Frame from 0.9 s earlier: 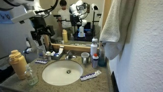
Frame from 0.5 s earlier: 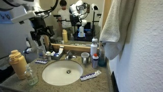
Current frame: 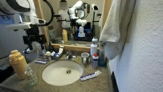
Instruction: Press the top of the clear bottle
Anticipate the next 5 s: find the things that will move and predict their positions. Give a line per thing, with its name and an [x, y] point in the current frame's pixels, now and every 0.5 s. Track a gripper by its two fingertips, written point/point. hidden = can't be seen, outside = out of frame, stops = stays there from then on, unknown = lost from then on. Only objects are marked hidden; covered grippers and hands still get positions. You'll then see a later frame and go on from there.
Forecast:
gripper: [43, 49]/[32, 50] [32, 57]/[21, 56] [25, 61]/[17, 60] [23, 59]/[22, 59] [25, 59]/[25, 59] [26, 62]/[26, 62] [26, 65]/[26, 65] stops

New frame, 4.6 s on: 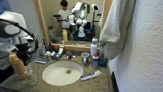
gripper: [27, 65]/[27, 65] [27, 65]/[26, 65] [27, 66]/[26, 66] [27, 66]/[26, 66] [27, 66]/[27, 66] [27, 66]/[27, 66] [27, 66]/[27, 66] [27, 66]/[27, 66] [27, 65]/[27, 65] [28, 63]/[27, 63] [28, 57]/[28, 57]

